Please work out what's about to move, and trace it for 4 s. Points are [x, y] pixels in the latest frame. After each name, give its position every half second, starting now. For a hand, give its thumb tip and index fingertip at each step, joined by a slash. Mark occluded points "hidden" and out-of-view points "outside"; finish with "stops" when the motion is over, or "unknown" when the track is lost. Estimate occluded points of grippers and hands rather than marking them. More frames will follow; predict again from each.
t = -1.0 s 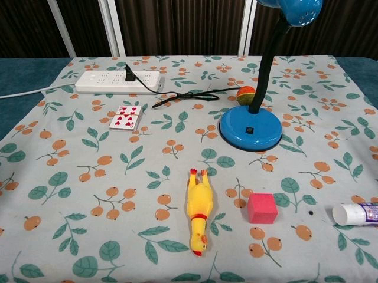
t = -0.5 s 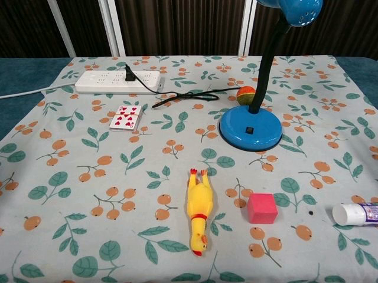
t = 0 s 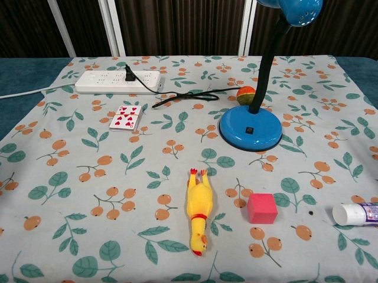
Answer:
right robot hand: outside outside [377, 164]/[343, 119] [351, 163]/[294, 120] [318, 161]/[267, 122] [304, 164]/[256, 126] [296, 166]/[248, 130] stops

